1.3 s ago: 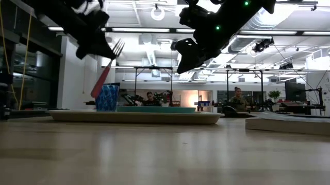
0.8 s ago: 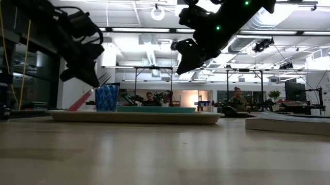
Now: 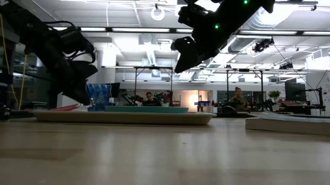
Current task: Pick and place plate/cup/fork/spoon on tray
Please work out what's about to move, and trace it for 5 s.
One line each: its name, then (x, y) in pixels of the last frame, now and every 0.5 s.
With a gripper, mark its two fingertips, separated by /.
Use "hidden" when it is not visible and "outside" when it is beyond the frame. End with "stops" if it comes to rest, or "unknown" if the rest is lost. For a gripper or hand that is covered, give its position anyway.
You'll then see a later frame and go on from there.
robot's left gripper: (89, 104)/(89, 104) (84, 106)/(85, 106) (93, 88)/(96, 88) (89, 104)/(89, 104) (89, 109)/(89, 109) (89, 111)/(89, 111) (93, 102)/(93, 102) (104, 61)/(104, 61) (100, 21)/(100, 21) (95, 6)/(95, 6) (95, 5)/(95, 5)
robot's right gripper: (177, 71)/(187, 65) (176, 71)/(187, 65) (176, 71)/(187, 65) (175, 71)/(186, 66) (173, 69)/(184, 65) (173, 69)/(184, 65) (172, 70)/(183, 65) (205, 79)/(213, 70) (239, 55)/(243, 56) (231, 41)/(231, 41) (245, 32)/(245, 32)

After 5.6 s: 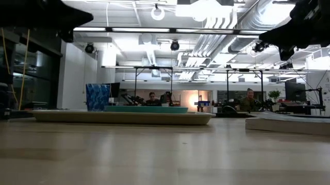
robot's left gripper: (93, 16)/(93, 16) (83, 27)/(83, 27) (83, 29)/(83, 29) (83, 39)/(83, 39) stops

